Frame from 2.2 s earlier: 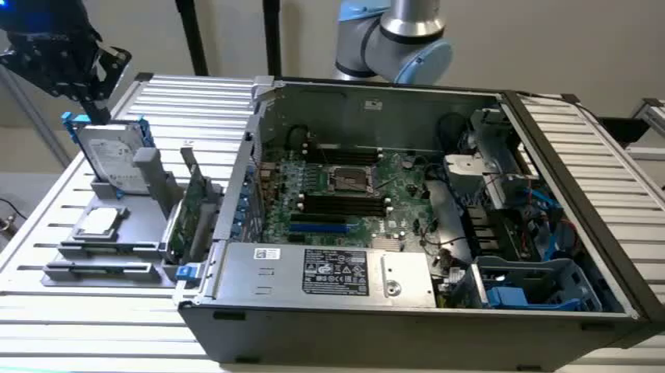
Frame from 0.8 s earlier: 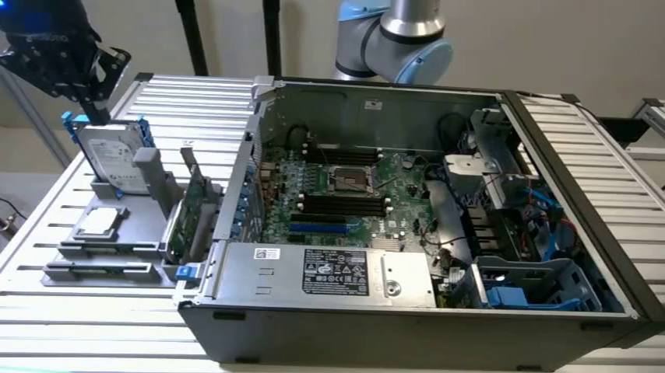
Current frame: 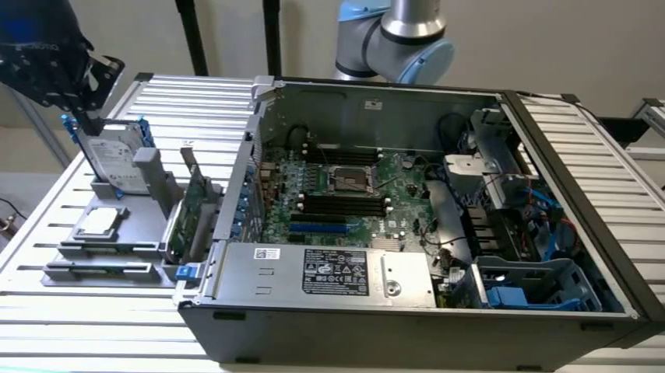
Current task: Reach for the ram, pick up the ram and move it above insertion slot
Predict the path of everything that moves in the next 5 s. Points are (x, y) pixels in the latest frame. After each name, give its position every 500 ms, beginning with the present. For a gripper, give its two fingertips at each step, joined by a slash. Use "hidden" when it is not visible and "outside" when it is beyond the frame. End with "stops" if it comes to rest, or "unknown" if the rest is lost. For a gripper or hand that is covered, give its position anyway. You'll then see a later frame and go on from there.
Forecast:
gripper: (99, 130)/(99, 130) (95, 137)/(94, 137) (87, 145)/(86, 145) (74, 154)/(74, 154) (61, 163)/(61, 163) (56, 167)/(56, 167) stops

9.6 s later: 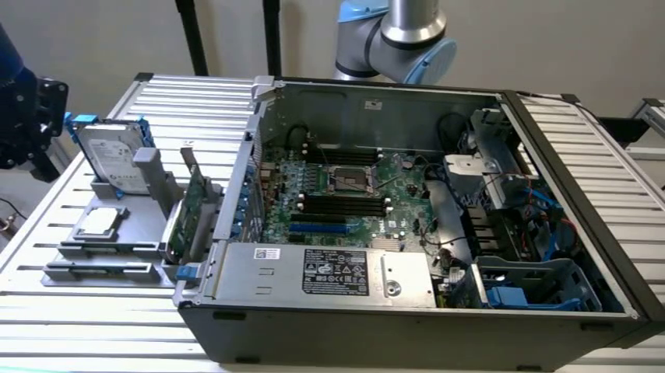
gripper: (51, 178)/(50, 178) (51, 179)/(50, 179) (51, 180)/(50, 180) (51, 180)/(50, 180) (56, 177)/(47, 186) (58, 183)/(50, 192) (61, 190)/(53, 200) (63, 198)/(55, 207) (66, 204)/(58, 214) (68, 211)/(61, 221) (73, 215)/(61, 230)

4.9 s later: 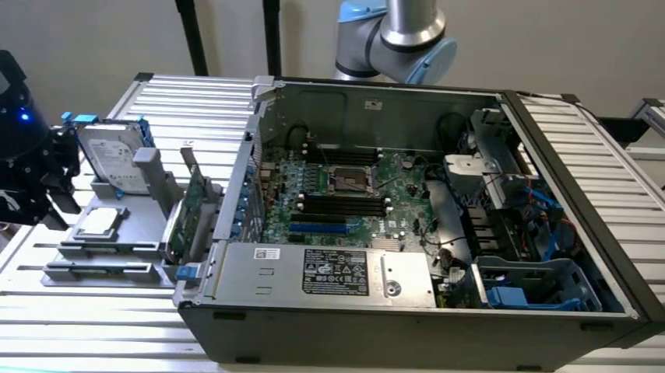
gripper: (72, 214)/(61, 229) (75, 221)/(63, 236) (80, 228)/(69, 243) (85, 234)/(74, 249) (89, 238)/(79, 254) (92, 242)/(82, 258) (95, 246)/(86, 262) (98, 250)/(89, 266) (100, 254)/(91, 269) stops

